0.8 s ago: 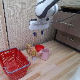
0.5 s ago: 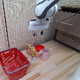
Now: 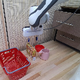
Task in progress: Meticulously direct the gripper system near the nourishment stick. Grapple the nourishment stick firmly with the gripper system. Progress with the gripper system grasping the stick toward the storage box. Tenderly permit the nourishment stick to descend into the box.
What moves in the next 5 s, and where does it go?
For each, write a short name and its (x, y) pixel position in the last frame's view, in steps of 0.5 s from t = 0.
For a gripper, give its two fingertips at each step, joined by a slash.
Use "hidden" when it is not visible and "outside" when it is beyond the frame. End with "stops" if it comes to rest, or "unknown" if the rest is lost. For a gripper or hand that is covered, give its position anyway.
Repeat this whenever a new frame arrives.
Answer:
yellow snack box: (31, 52) (31, 52) (31, 52) (31, 52) (31, 51) (32, 44) (32, 35) (28, 27) (21, 28) (14, 41) (13, 54)
gripper: (36, 40)/(29, 41) (34, 44)/(27, 45) (33, 48)/(27, 50) (33, 49)/(28, 50) (31, 49)/(30, 49) (32, 43)/(30, 43) (32, 33)/(30, 34) (28, 24)/(26, 25) (22, 24)/(19, 24) (13, 36)/(10, 36) (11, 48)/(8, 48)

